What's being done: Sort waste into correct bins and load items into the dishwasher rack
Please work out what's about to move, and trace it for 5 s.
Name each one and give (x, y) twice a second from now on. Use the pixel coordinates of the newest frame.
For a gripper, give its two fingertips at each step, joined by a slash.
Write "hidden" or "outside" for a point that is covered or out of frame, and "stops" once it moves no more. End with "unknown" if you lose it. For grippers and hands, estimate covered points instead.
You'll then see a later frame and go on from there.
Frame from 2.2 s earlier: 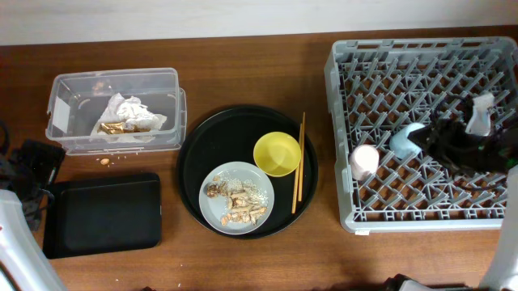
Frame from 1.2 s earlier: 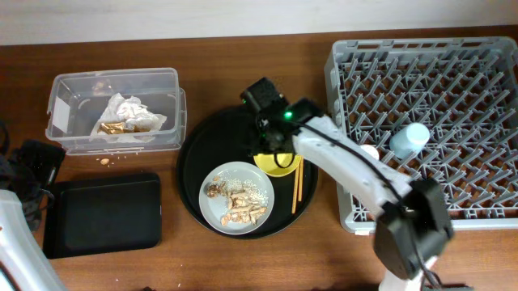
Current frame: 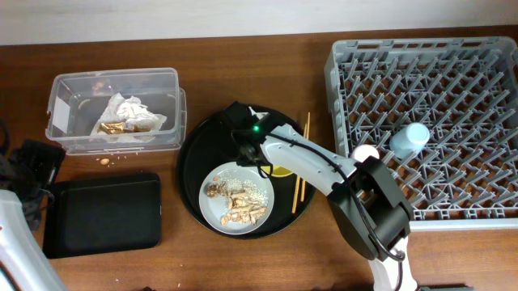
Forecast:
yellow bowl: (278, 154) (308, 96) (364, 57) (408, 51) (395, 58) (401, 73) (406, 90) stops
robot's right gripper: (257, 156)/(259, 156) (240, 102)/(241, 102) (415, 35)/(415, 35) (410, 40)/(410, 40) (402, 50)/(402, 50) (425, 59)/(426, 66) (449, 48)/(457, 55) (405, 85)/(405, 85) (440, 86)/(440, 86) (359, 40)/(402, 46) (261, 160)/(301, 151)

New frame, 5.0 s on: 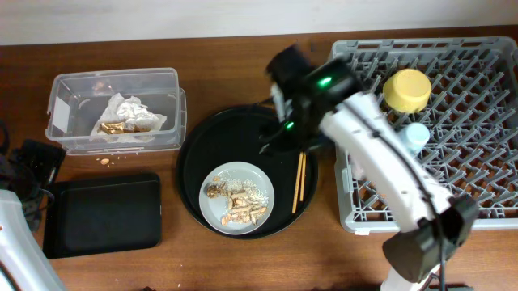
wooden chopstick: (299, 168) (299, 168) (299, 168) (299, 168) (299, 168) (296, 168) (291, 168) (292, 162) (294, 154) (350, 87) (361, 80)
grey plate: (236, 198) (236, 198) (236, 198) (236, 198) (236, 198) (236, 198) (236, 198) (234, 194) (231, 189) stops
robot's right gripper: (261, 160)/(301, 151) (261, 172)/(300, 169) (272, 165)/(299, 167) (278, 161)/(303, 165) (278, 159)/(303, 163) (278, 161)/(303, 165) (286, 164)/(296, 166) (289, 165)/(293, 166) (293, 162)/(293, 162) (369, 73)/(369, 73) (359, 66)/(359, 66)

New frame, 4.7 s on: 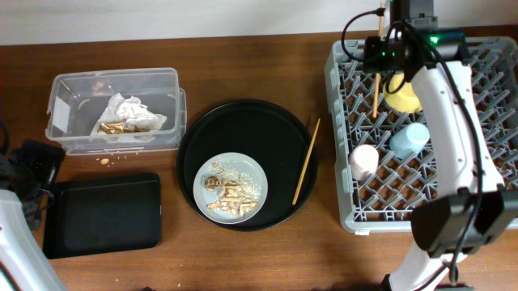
wooden chopstick: (378, 59) (350, 95) hidden hidden (348, 102) stops
wooden chopstick: (306, 162) (306, 162) (306, 162) (306, 162) (306, 162) (306, 162) (312, 151) (329, 125) (345, 99) (350, 96) (349, 102)
robot's right gripper: (376, 57)/(377, 57) (345, 73)/(367, 73) (326, 89)/(366, 89) (293, 140)/(331, 146) (289, 167)/(311, 174) (290, 168)/(308, 174) (305, 174)/(307, 175) (359, 66)/(359, 66) (355, 83)/(356, 83) (337, 100)/(374, 100) (449, 98)/(496, 120)

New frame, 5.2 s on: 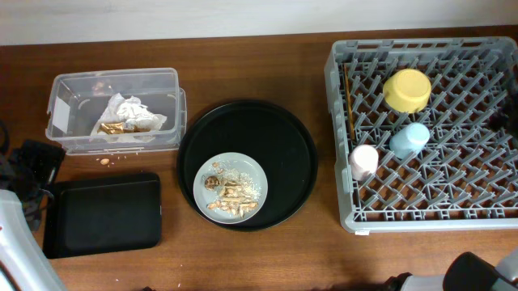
grey plate: (231, 188) (231, 188) (231, 188) (231, 188) (231, 188) (231, 188) (230, 187) (226, 184) (212, 177) (161, 167) (114, 183)
food scraps: (232, 193) (232, 193) (232, 193) (232, 193) (232, 193) (232, 193) (232, 193) (229, 190) (216, 183) (168, 175) (118, 194)
robot's left gripper: (39, 210)/(57, 161) (43, 209)/(60, 160) (156, 159)/(193, 136) (218, 145)/(264, 146) (251, 158)/(286, 156) (258, 173)/(279, 170) (265, 175)/(276, 173) (260, 182)/(260, 182) (256, 173)/(256, 173) (197, 149)/(197, 149) (131, 145)/(131, 145)
robot's right gripper: (492, 126)/outside (505, 131)/outside stops

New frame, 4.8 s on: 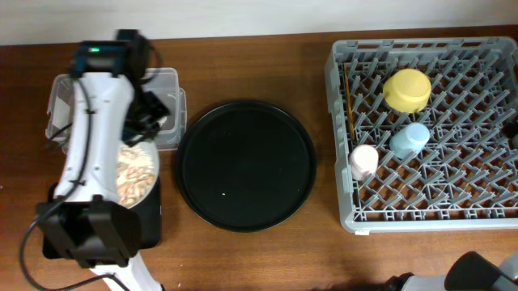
grey plate: (116, 171) (111, 203) (108, 199) (105, 196) (102, 183) (98, 179) (105, 186) (193, 164) (244, 165) (248, 167) (250, 168)
food scraps: (125, 177) (109, 218) stops
robot's left gripper: (150, 140)/(150, 140) (132, 171)/(132, 171) (133, 165)/(133, 165) (99, 162)/(99, 162) (84, 156)/(84, 156) (78, 156)/(78, 156) (86, 161)/(86, 161) (205, 145)/(205, 145) (278, 161)/(278, 161) (253, 156)/(274, 155) (42, 166)/(72, 123)
robot's right gripper: (504, 132)/outside (504, 132)/outside (504, 132)/outside (504, 132)/outside (504, 132)/outside (504, 132)/outside (504, 132)/outside (504, 132)/outside (504, 132)/outside (504, 132)/outside (508, 122)/outside

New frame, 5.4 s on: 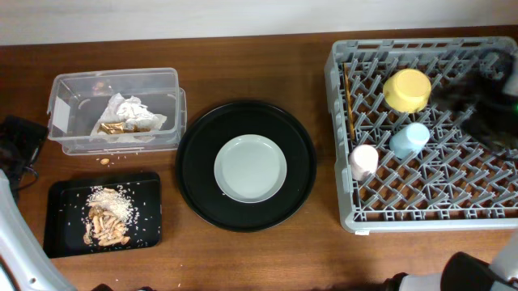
grey plate: (250, 168) (250, 168) (250, 168) (265, 154) (335, 94) (367, 65) (360, 70) (359, 71) hidden (358, 75) (358, 75)
robot's right gripper: (426, 98)/(455, 123) (285, 135)/(326, 138) (281, 166)/(299, 167) (291, 169)/(291, 169) (401, 78)/(401, 78) (407, 75)/(407, 75) (388, 75)/(388, 75) (394, 74)/(394, 74) (358, 87)/(388, 91) (405, 117)/(464, 135) (396, 198)/(450, 214)

